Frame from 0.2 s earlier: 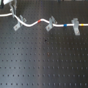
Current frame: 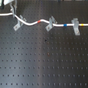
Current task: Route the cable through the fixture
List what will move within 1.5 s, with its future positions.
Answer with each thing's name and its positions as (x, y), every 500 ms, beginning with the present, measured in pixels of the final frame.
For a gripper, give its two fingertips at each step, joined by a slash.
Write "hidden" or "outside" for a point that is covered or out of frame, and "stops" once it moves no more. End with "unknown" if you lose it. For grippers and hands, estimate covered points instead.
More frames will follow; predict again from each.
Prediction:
robot gripper: (14, 17)/(15, 16) (14, 17)/(15, 16) (15, 18)/(16, 17) (17, 17)/(18, 16)

